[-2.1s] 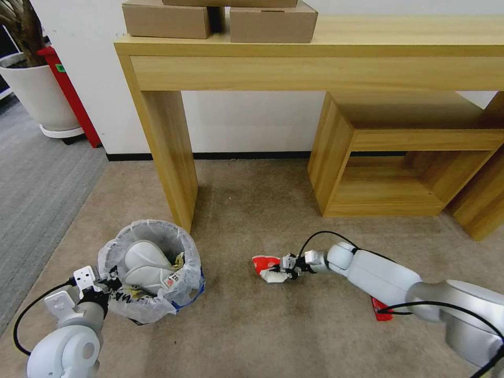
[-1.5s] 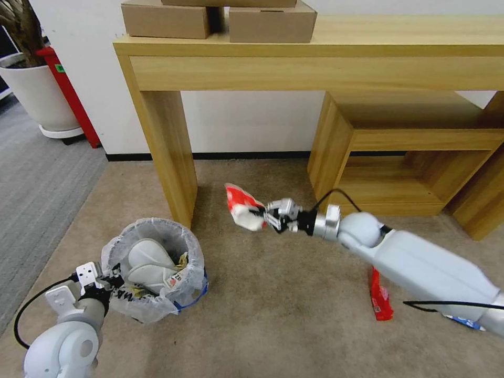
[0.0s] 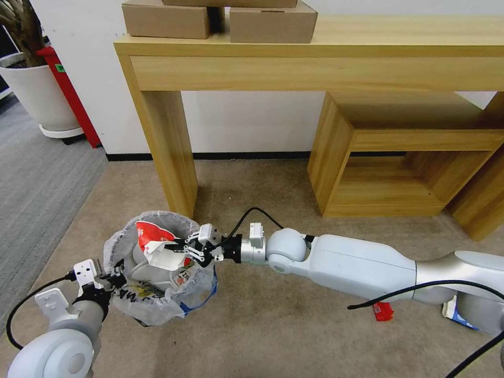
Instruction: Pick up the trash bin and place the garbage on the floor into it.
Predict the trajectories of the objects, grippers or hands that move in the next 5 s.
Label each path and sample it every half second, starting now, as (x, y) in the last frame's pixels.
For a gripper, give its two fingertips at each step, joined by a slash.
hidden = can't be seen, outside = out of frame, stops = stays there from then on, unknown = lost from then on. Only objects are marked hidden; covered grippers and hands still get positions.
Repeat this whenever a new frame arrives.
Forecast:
trash bin with plastic liner: (160, 268) (161, 269) (161, 269) (159, 271) (157, 273) (153, 272) (155, 273) (156, 275) stops
crushed red paper cup: (161, 245) (164, 257) (167, 267) (169, 265) (168, 267) (169, 269) (172, 268) (173, 270) stops
long red wrapper: (380, 294) (380, 294) (380, 294) (380, 294) (380, 294) (378, 292) (354, 280) (319, 266) (288, 258) (273, 255) (263, 254)
crumpled white and blue plastic wrapper: hidden hidden hidden hidden hidden hidden hidden hidden (402, 350) (393, 342) (383, 333)
robot's right gripper: (163, 245)/(163, 246) (169, 231)/(162, 254) (178, 229)/(166, 266) (190, 194)/(173, 227) (301, 144)/(273, 159) (378, 151)/(342, 156) (381, 158)/(345, 162) (394, 166)/(357, 168) (395, 173)/(358, 174) (395, 175)/(358, 177) (391, 176)/(354, 178)

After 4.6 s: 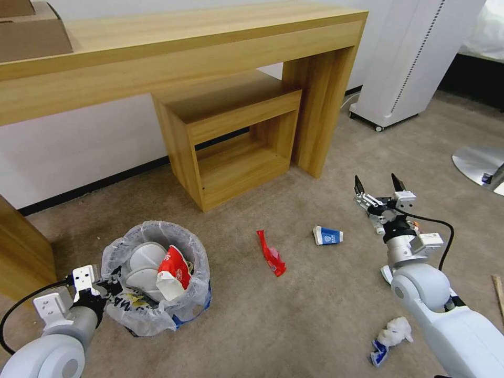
long red wrapper: (271, 254) (261, 254) (252, 254) (249, 256) (249, 259) (249, 261) (249, 267) stops
crumpled white and blue plastic wrapper: (391, 339) (381, 332) (371, 324) (370, 326) (371, 330) (373, 334) (375, 342) stops
robot's right gripper: (394, 175)/(358, 177) (390, 177)/(353, 178) (386, 182)/(351, 183) (386, 189)/(350, 190) (385, 189)/(349, 191) (384, 190)/(349, 192) (368, 193)/(335, 194) (320, 244)/(293, 243) (294, 258)/(269, 263) (266, 269)/(242, 279) (267, 270)/(248, 278)

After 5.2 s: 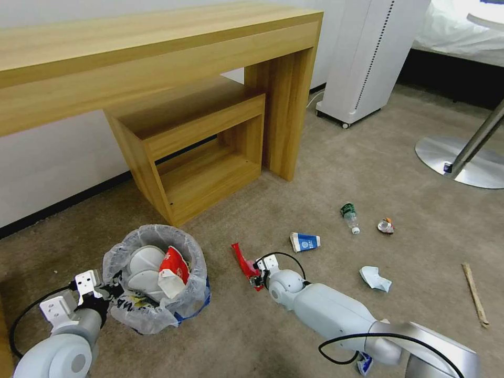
long red wrapper: (249, 269) (253, 265) (249, 228) (212, 179) (152, 219) (144, 240) (139, 258) (146, 264) (148, 272) stops
robot's right gripper: (264, 271)/(250, 276) (260, 273)/(258, 274) (263, 234)/(263, 234) (217, 195)/(217, 195) (174, 237)/(174, 237) (164, 253)/(164, 253) (168, 251)/(162, 262) (179, 231)/(162, 259) (177, 228)/(157, 260) (198, 185)/(173, 210) (322, 124)/(292, 127)

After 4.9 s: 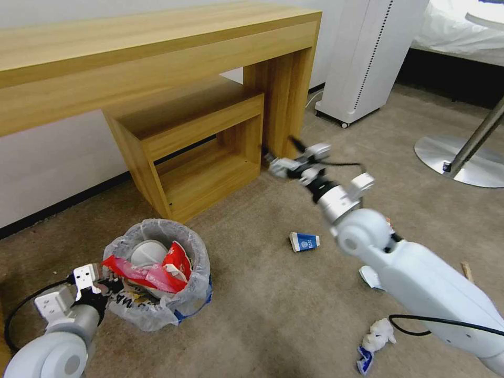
crumpled white and blue plastic wrapper: (376, 345) (376, 345) (376, 345) (376, 345) (374, 343) (358, 332) (347, 325) (335, 318) (334, 318) (335, 323) (335, 324)
robot's right gripper: (298, 133)/(269, 139) (409, 144)/(374, 139) (397, 191)/(360, 189) (398, 198)/(362, 195) (398, 196)/(362, 193) (398, 195)/(363, 193) (398, 196)/(362, 193) (398, 196)/(362, 194) (396, 200)/(361, 199) (386, 243)/(356, 233) (364, 304)/(334, 291)

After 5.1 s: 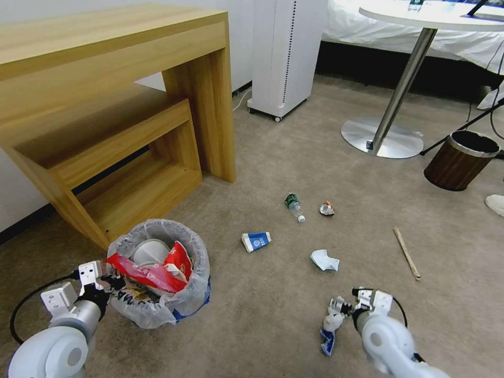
crumpled white and blue plastic wrapper: (335, 324) (335, 324) (334, 324) (330, 276) (285, 198) (205, 187) (164, 196) (150, 214) (160, 225) (160, 245) (160, 258)
robot's right gripper: (362, 311)/(332, 299) (349, 321)/(323, 313) (338, 321)/(325, 317) (330, 272)/(329, 272) (279, 195)/(279, 195) (204, 187)/(203, 187) (162, 201)/(162, 201) (144, 222)/(144, 223) (165, 225)/(161, 234) (179, 217)/(167, 244) (188, 208)/(173, 240)

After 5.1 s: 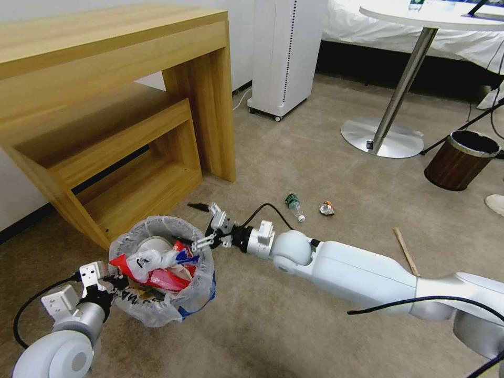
robot's left gripper: (126, 263)/(127, 263) (125, 261)/(125, 261) (125, 256)/(126, 256) (127, 252)/(127, 252) (131, 252)/(131, 252) (130, 252)/(130, 252) (129, 253)/(130, 253) stops
robot's right gripper: (191, 201)/(174, 234) (275, 132)/(247, 147) (406, 126)/(370, 127) (437, 168)/(395, 166) (435, 199)/(394, 193) (433, 208)/(393, 200) (432, 210)/(393, 201) (430, 211)/(392, 203) (427, 212)/(388, 205) (426, 214)/(387, 207) (421, 214)/(383, 208)

